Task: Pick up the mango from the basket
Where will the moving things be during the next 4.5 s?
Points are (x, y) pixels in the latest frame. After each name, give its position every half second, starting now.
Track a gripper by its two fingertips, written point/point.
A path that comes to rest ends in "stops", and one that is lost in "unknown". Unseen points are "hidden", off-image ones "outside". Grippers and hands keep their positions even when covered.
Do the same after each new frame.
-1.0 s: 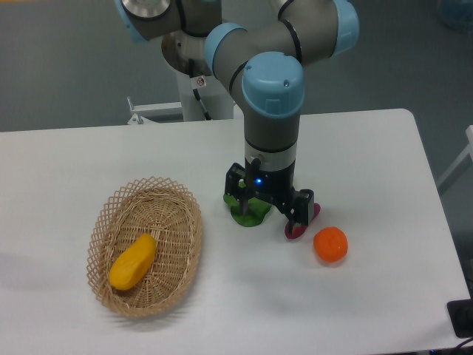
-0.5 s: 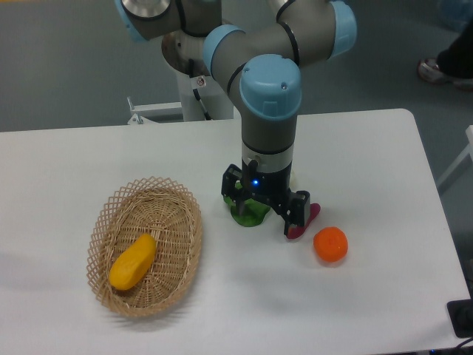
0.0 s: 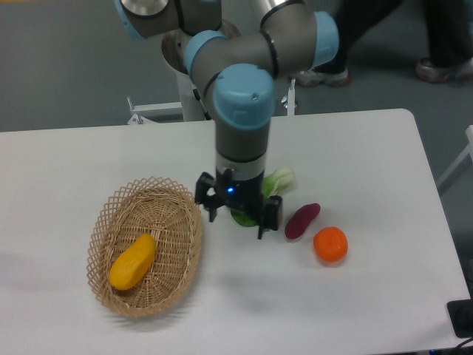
yellow mango: (133, 262) (133, 262) (133, 262) (133, 262) (133, 262) (133, 262) (131, 263) (143, 268) (224, 260) (293, 235)
gripper: (261, 234)/(217, 217) (202, 265)/(160, 253) (161, 258)/(123, 243) (151, 262)/(116, 246) (154, 265)/(119, 248) (149, 266)/(120, 252) (142, 265)/(123, 256) (151, 267)/(131, 258) (232, 258)/(209, 250) (310, 233)/(287, 223)

